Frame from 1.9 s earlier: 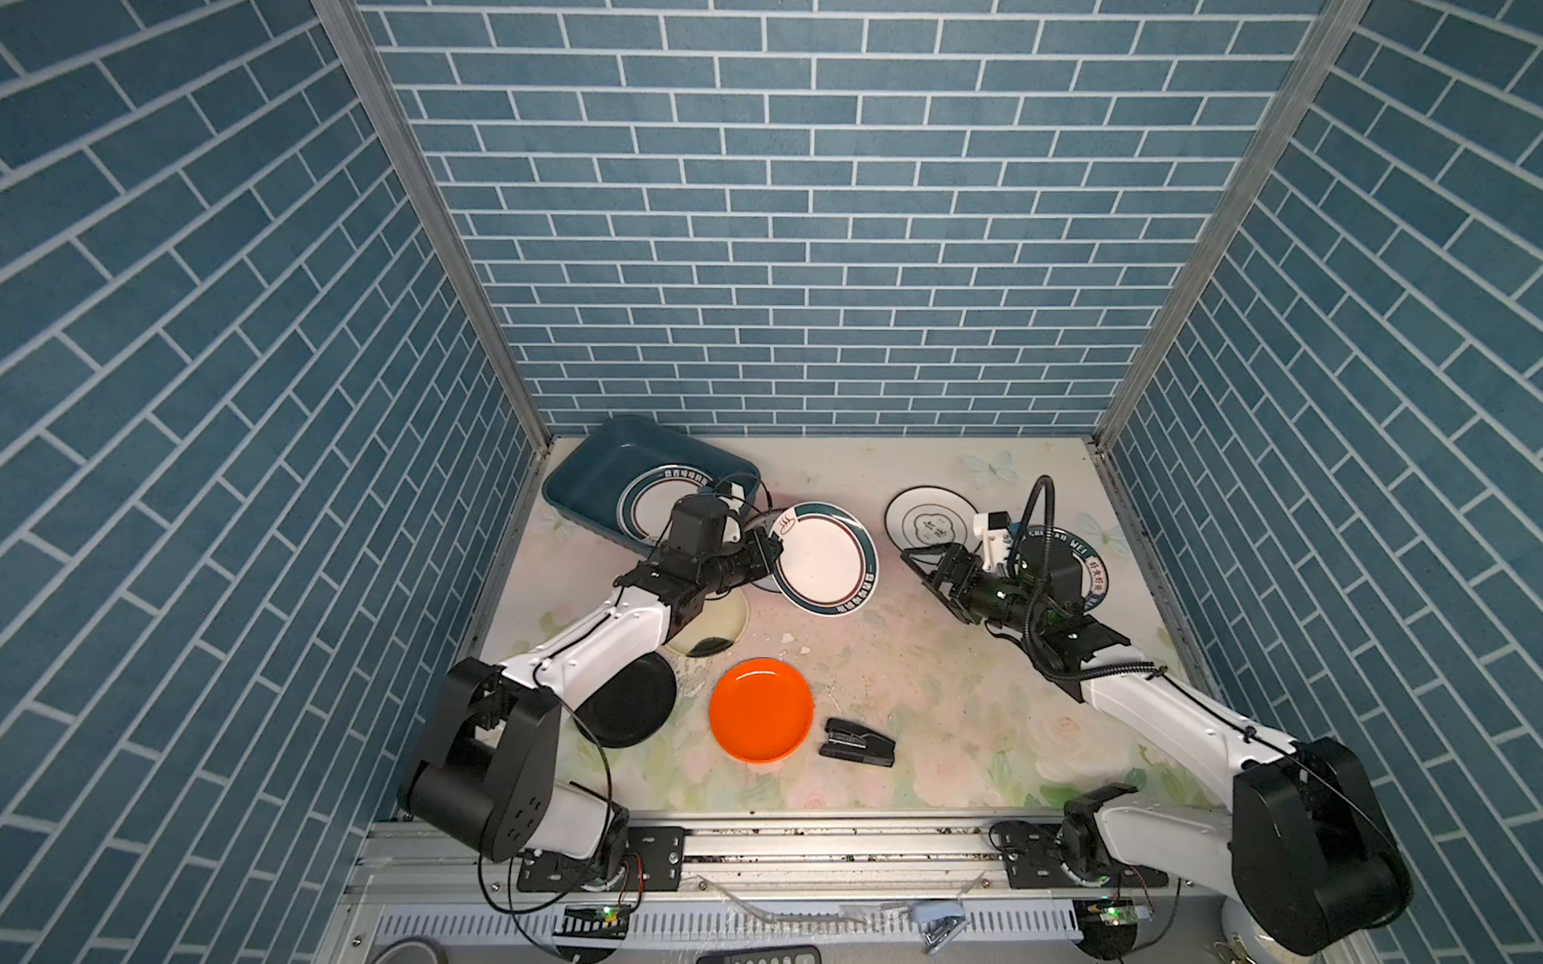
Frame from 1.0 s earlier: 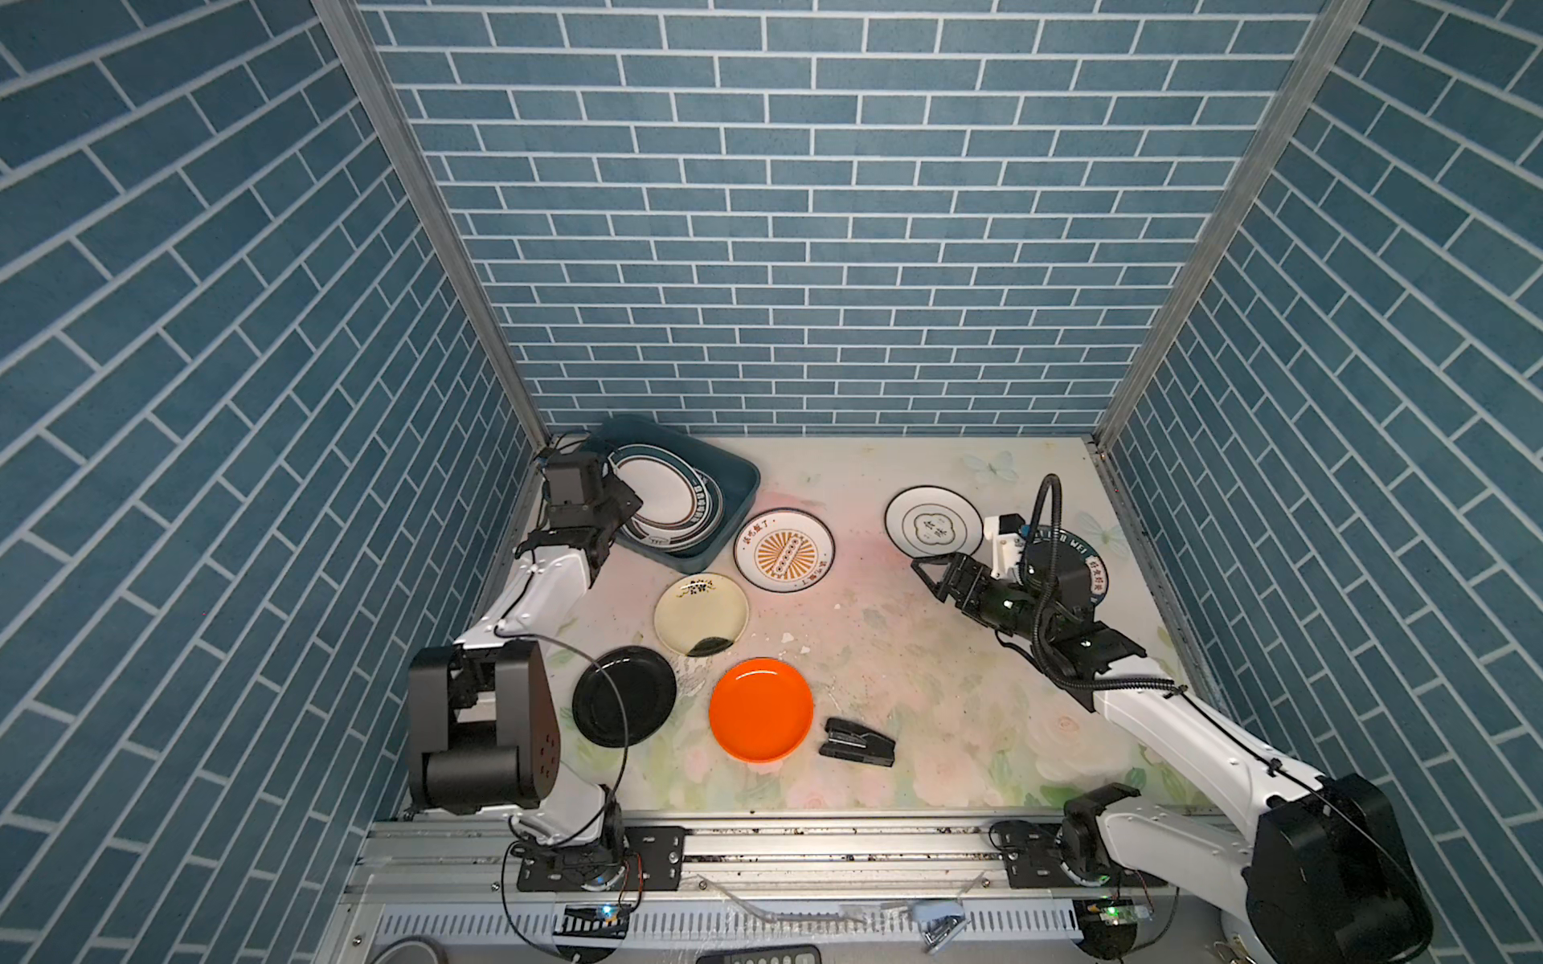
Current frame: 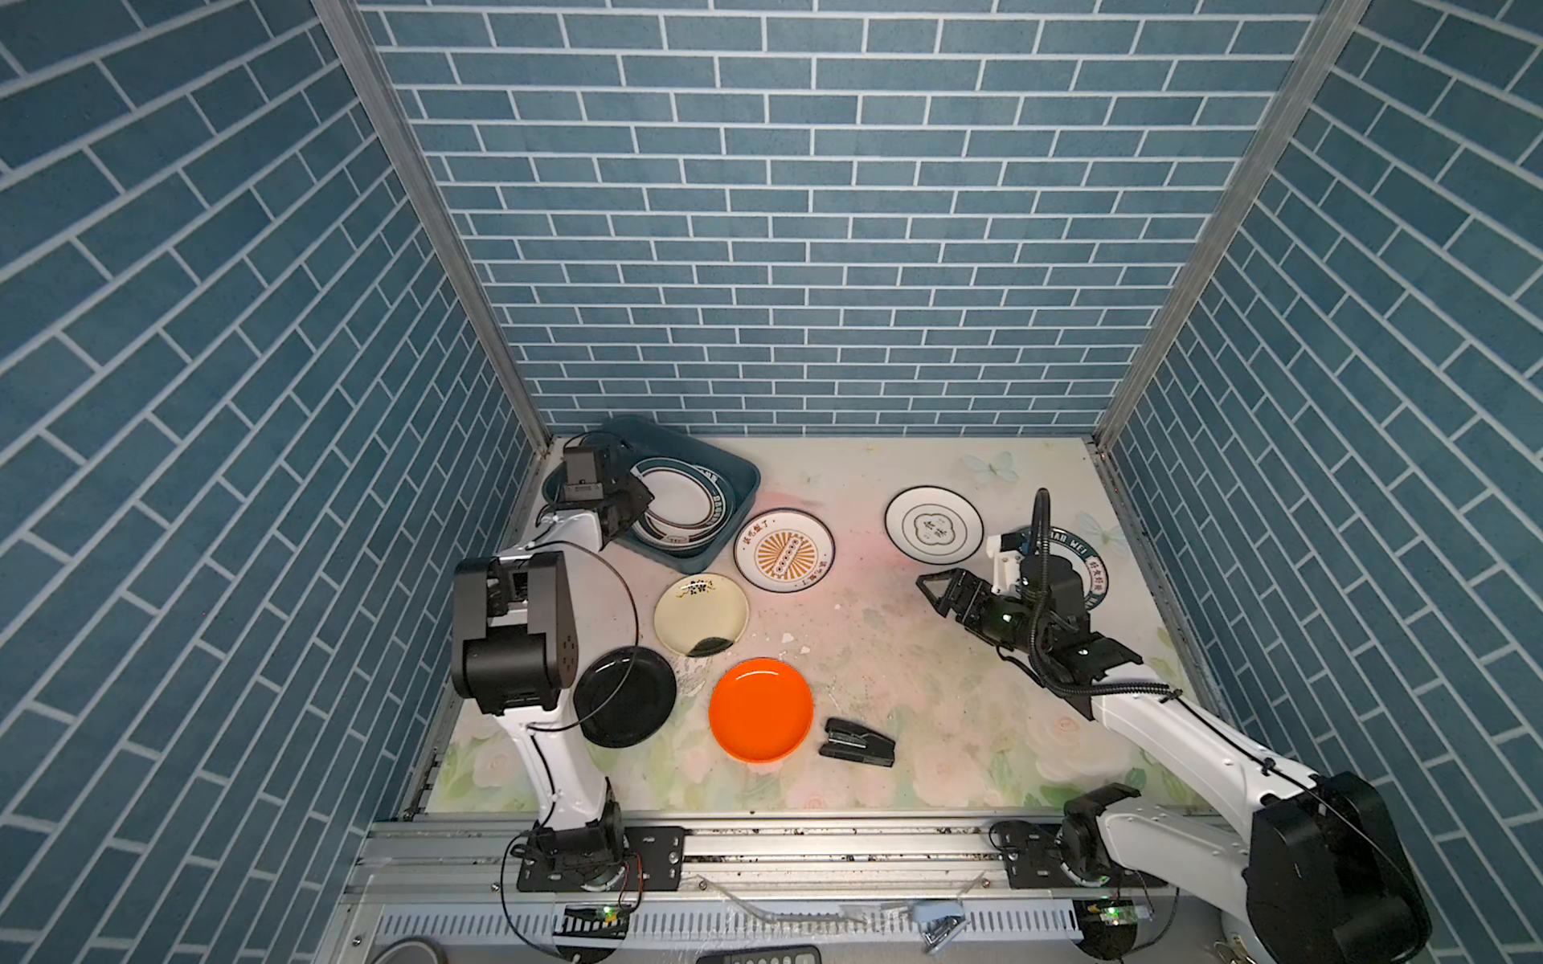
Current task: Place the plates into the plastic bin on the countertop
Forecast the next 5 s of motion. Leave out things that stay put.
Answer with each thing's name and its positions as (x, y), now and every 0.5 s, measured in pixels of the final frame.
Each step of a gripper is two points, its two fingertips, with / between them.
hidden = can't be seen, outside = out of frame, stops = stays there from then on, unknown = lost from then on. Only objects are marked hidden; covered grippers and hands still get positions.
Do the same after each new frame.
robot's left gripper: (639, 498)/(642, 495) (632, 505)/(664, 474) (631, 493)/(668, 461) (630, 502)/(670, 472) (615, 479)/(665, 454) (675, 508)/(719, 483) (731, 522)/(773, 503) (737, 526)/(777, 505) stops
robot's right gripper: (919, 580)/(950, 601) (918, 578)/(949, 599) (930, 578)/(962, 599) (949, 593)/(990, 615) (984, 593)/(1035, 620) (1028, 580)/(1074, 619) (1053, 597)/(1083, 645) (1058, 607)/(1075, 649) (1062, 608)/(1071, 632) (1074, 588)/(1078, 606) (1077, 596)/(1078, 599)

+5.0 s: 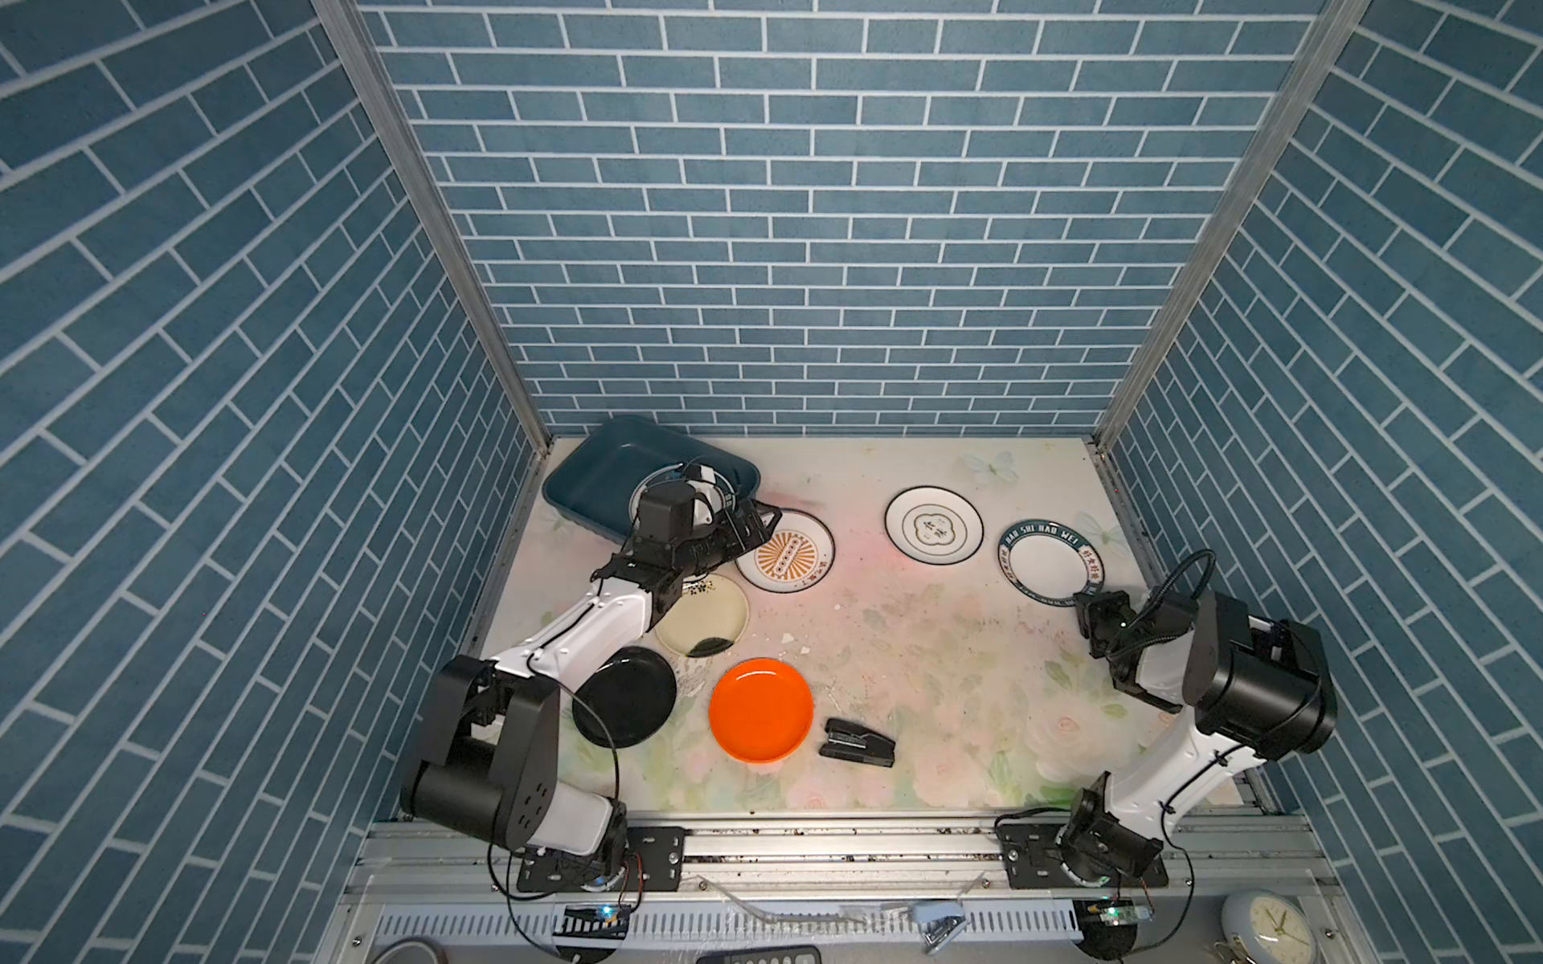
white plate with green lettered rim: (1051, 562) (1049, 569) (1051, 576) (1049, 582) (1044, 581) (1022, 574) (979, 569) (952, 555) (930, 542) (922, 527) (901, 520)
robot's left gripper: (740, 534)/(779, 512) (742, 530)/(781, 509) (753, 528)/(789, 510) (752, 537)/(788, 519) (754, 539)/(795, 524) (785, 539)/(830, 527) (818, 550)/(863, 544) (843, 543)/(885, 538) (851, 535)/(888, 532) (869, 537)/(884, 534) (868, 527)/(870, 526)
robot's right gripper: (1077, 596)/(1077, 599) (1077, 600)/(1078, 603) (1082, 608)/(1083, 611) (1086, 612)/(1087, 615) (1083, 611)/(1084, 614) (1062, 603)/(1063, 606) (1023, 589)/(1025, 592) (995, 575)/(996, 578) (974, 560)/(975, 562) (968, 543)/(969, 545) (954, 528)/(966, 550)

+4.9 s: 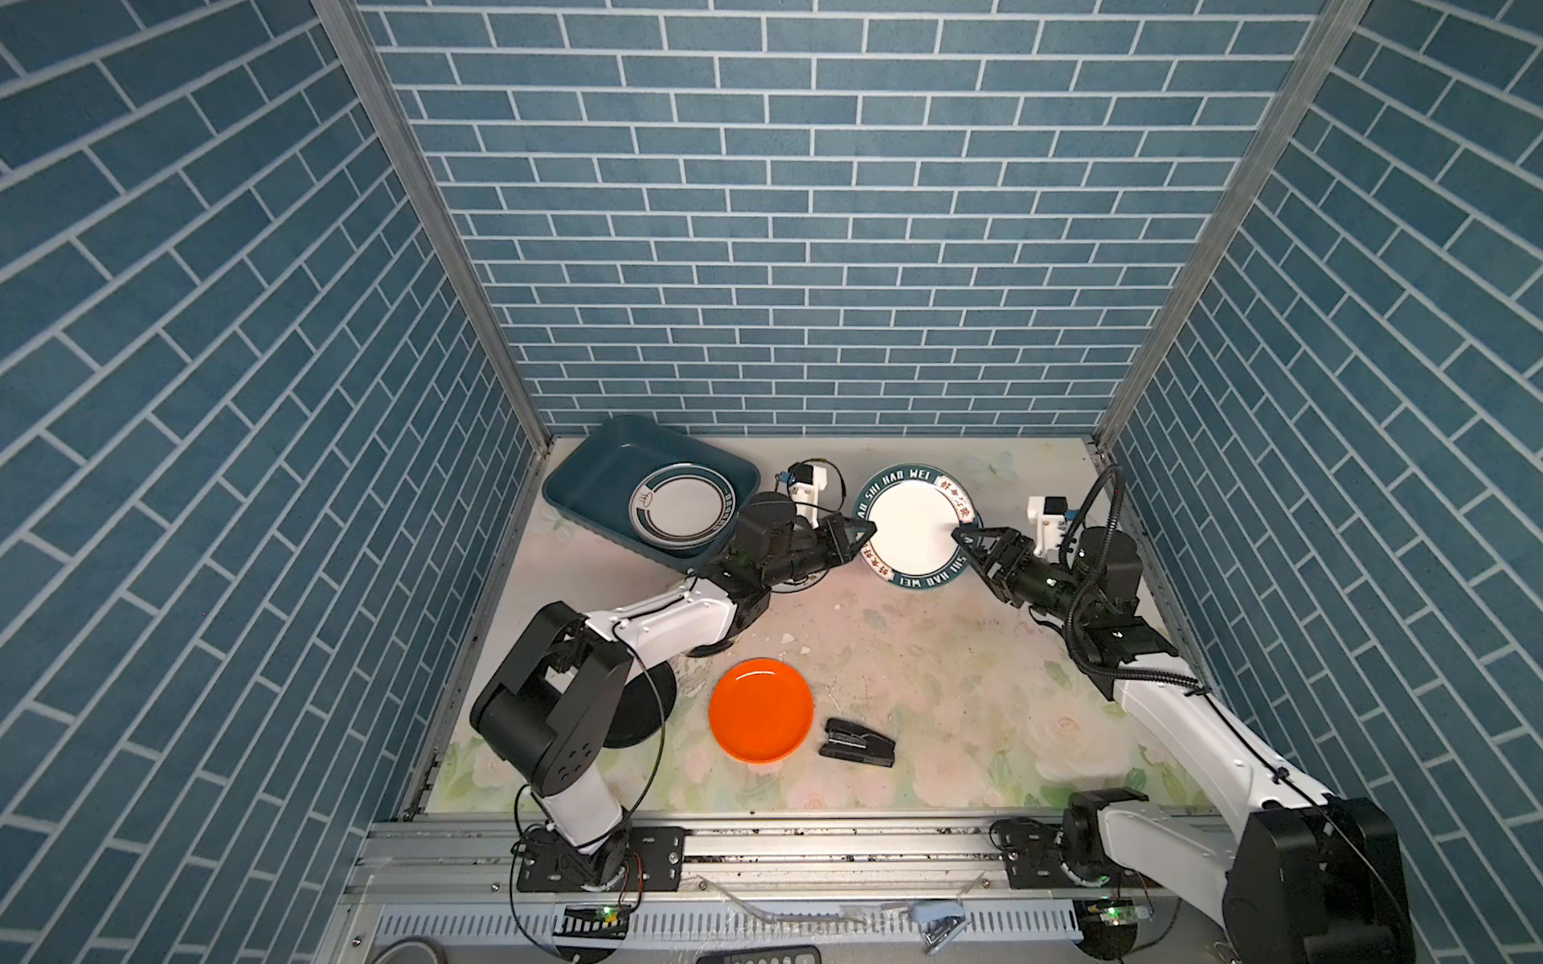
white plate with green lettered rim: (916, 525) (806, 487) (700, 478) (644, 494) (680, 504) stops
white plate with orange sunburst: (784, 549) (784, 549) (784, 549) (784, 549) (784, 549) (784, 549) (784, 549) (784, 549) (784, 549) (787, 551) (815, 535)
robot's left gripper: (871, 526)/(873, 526) (790, 503)/(792, 502) (655, 486)/(657, 484) (617, 509)/(619, 507) (630, 519)/(650, 503) (620, 518)/(662, 488) (631, 530)/(679, 504) (648, 550)/(700, 529) stops
robot's right gripper: (955, 532)/(965, 550) (954, 532)/(978, 557) (961, 546)/(993, 569) (963, 562)/(997, 585) (964, 562)/(999, 586) (956, 568)/(991, 594) (896, 574)/(931, 594) (831, 563)/(857, 576) (815, 556)/(831, 563) (821, 558)/(823, 559) (857, 545)/(859, 547)

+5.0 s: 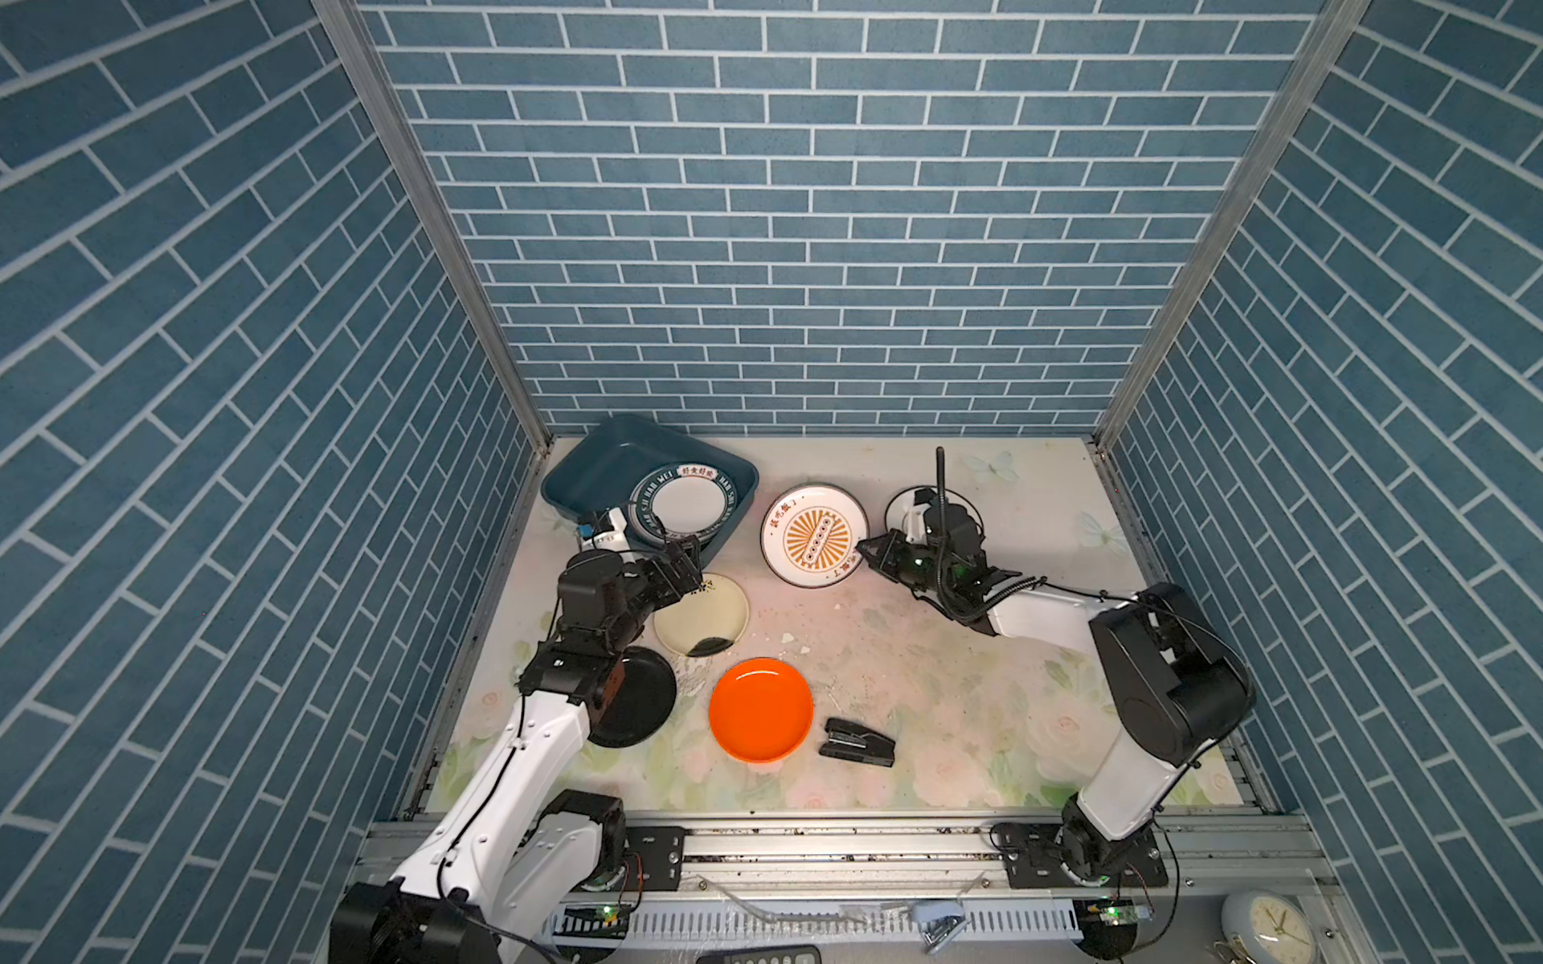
white plate with orange sunburst: (815, 535) (844, 542) (857, 557) (858, 557) (857, 558) (852, 563) (826, 552) (787, 532) (730, 510) (690, 500) (679, 500)
robot's left gripper: (649, 561)/(697, 540) (699, 567)/(745, 550) (765, 556)/(810, 548) (788, 557)/(824, 550) (814, 545)/(819, 544) (813, 544)/(815, 544) (784, 537)/(786, 536) (740, 517)/(742, 517) (689, 505)/(691, 504) (644, 502)/(646, 500) (639, 501)/(641, 499)
robot's right gripper: (857, 545)/(859, 547) (889, 555)/(891, 556) (903, 571)/(905, 572) (906, 568)/(908, 569) (909, 571)/(911, 572) (888, 564)/(921, 587) (903, 552)/(936, 574) (911, 562)/(947, 584) (915, 573)/(951, 595) stops

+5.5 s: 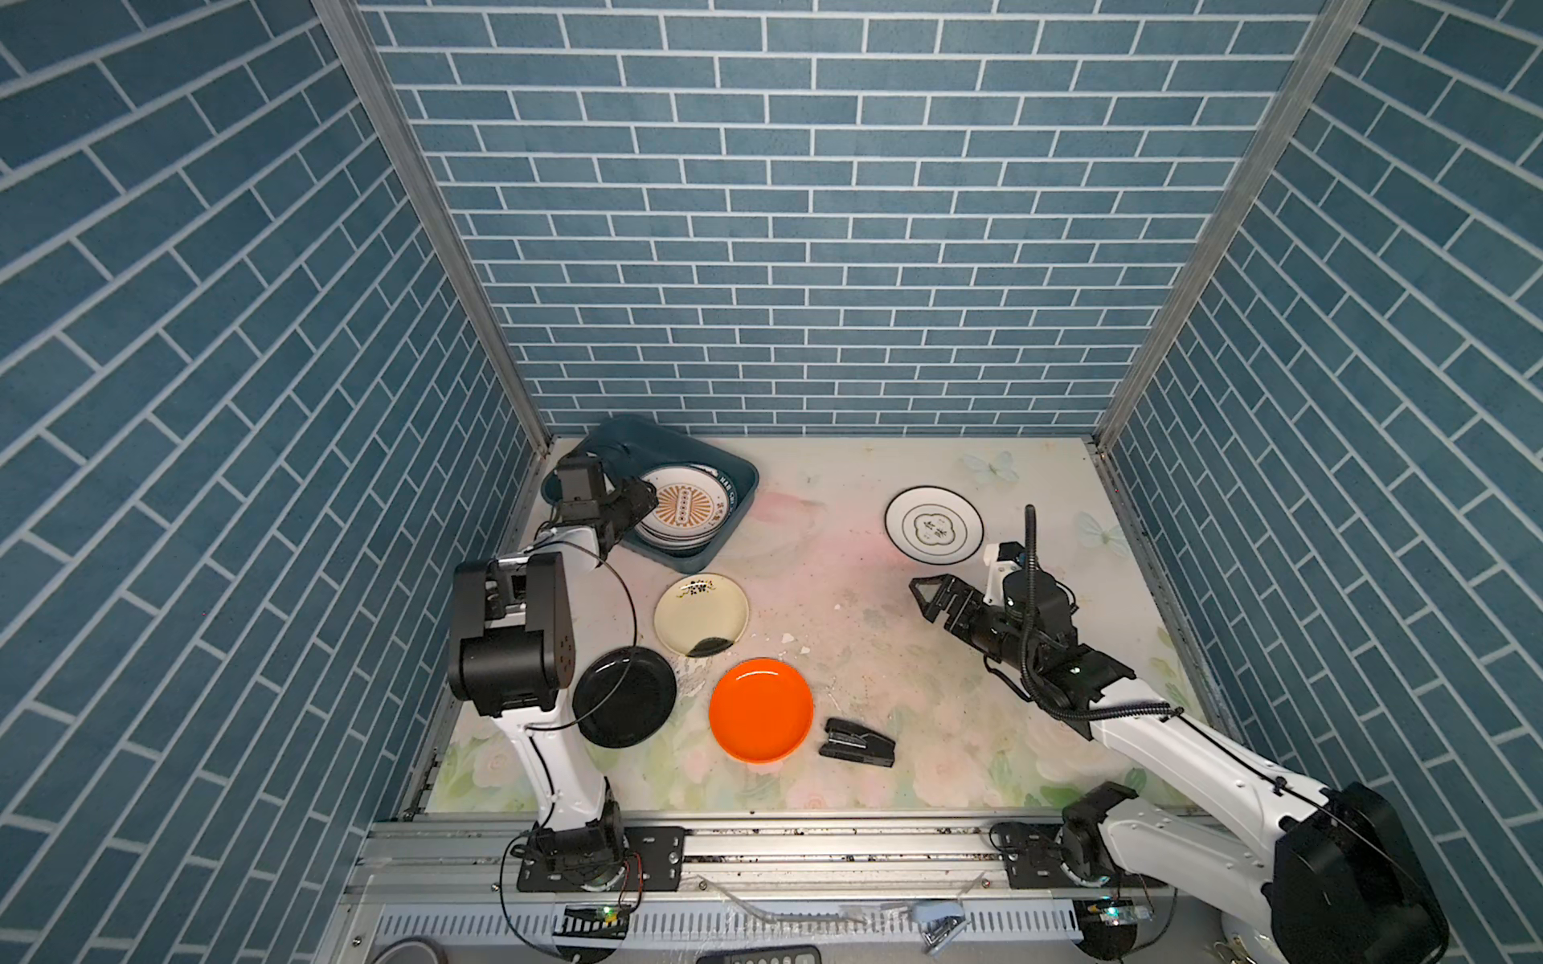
robot's left gripper: (632, 506)/(653, 487) (620, 499)/(658, 469) (639, 503)/(684, 478) (678, 548)/(729, 533) (693, 564)/(745, 553) (705, 563)/(757, 556) (697, 561)/(751, 554) (700, 572)/(753, 564) stops
robot's right gripper: (913, 583)/(951, 607) (915, 584)/(955, 608) (938, 577)/(975, 605) (949, 600)/(987, 632) (964, 621)/(1004, 655) (962, 623)/(1001, 658) (963, 622)/(1003, 659) (966, 606)/(1005, 643) (963, 566)/(992, 597) (967, 548)/(980, 562) (965, 534)/(974, 544)

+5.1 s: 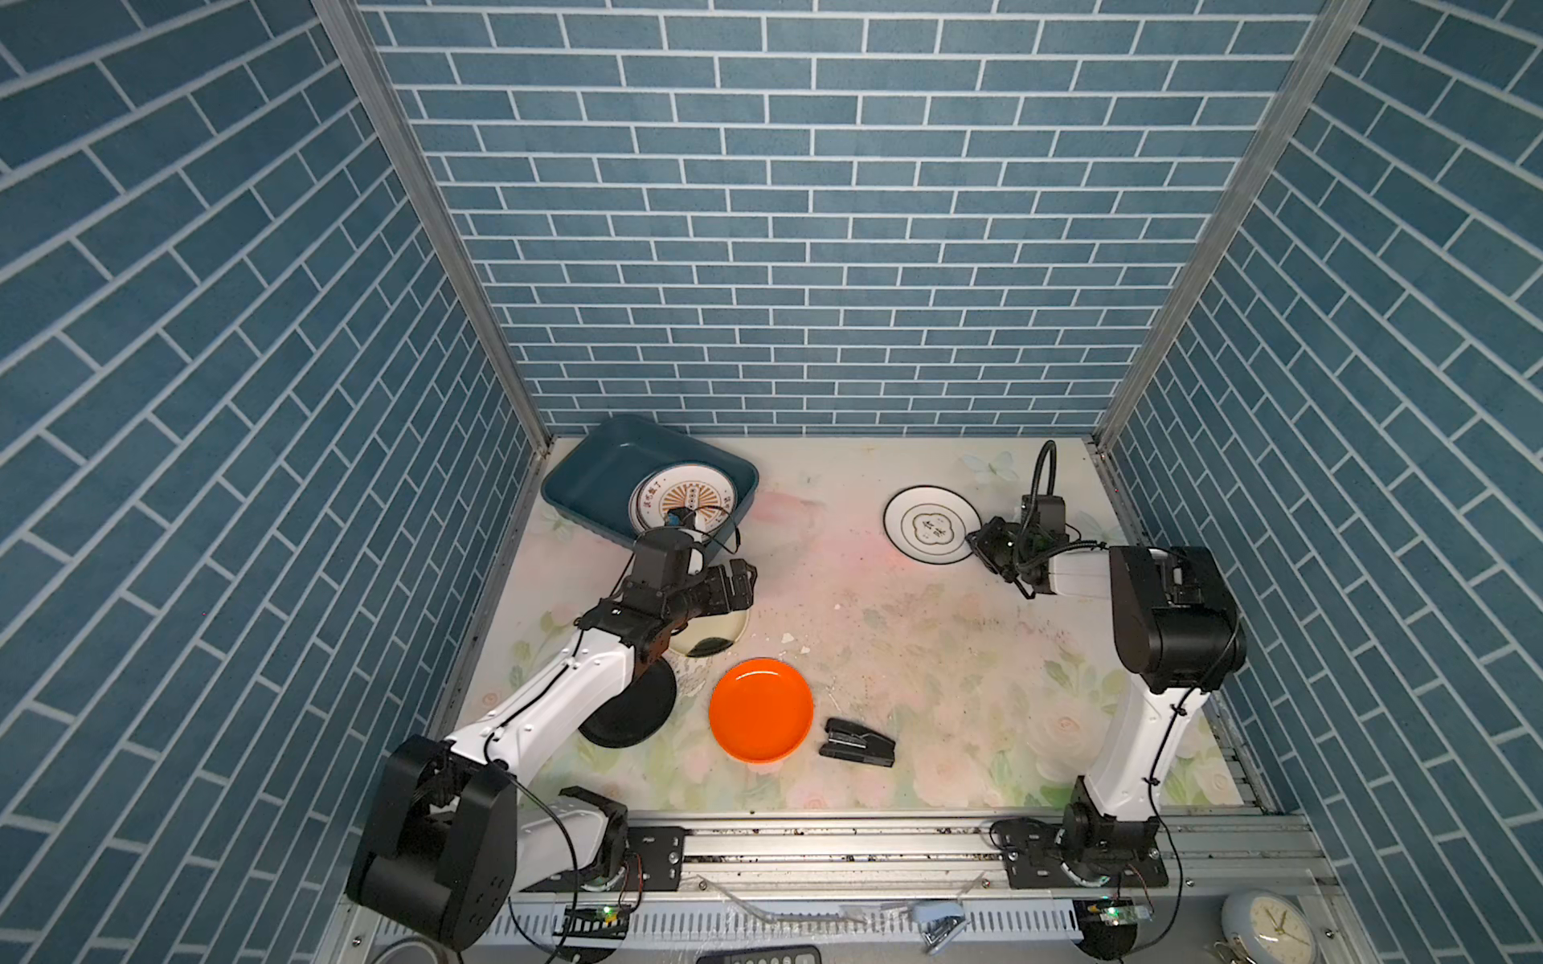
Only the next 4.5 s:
white plate with thin dark rim and emblem: (931, 523) (914, 553) (897, 583) (895, 580) (893, 576) (892, 574) (891, 576) (890, 578) (882, 578) (820, 523)
robot's left gripper: (702, 579)/(755, 572) (705, 572)/(754, 558) (766, 567)/(809, 550) (795, 572)/(833, 556) (824, 566)/(851, 554) (836, 567)/(850, 560) (846, 565)/(849, 564) (846, 568)/(848, 567) (840, 566)/(842, 565) (776, 516)/(779, 515)
robot's right gripper: (966, 536)/(973, 544) (971, 550)/(972, 552) (942, 595)/(944, 597) (943, 584)/(944, 586) (942, 586)/(943, 588) (937, 584)/(938, 586) (929, 572)/(938, 589) (927, 563)/(943, 590) (935, 563)/(958, 593) (947, 577)/(979, 605)

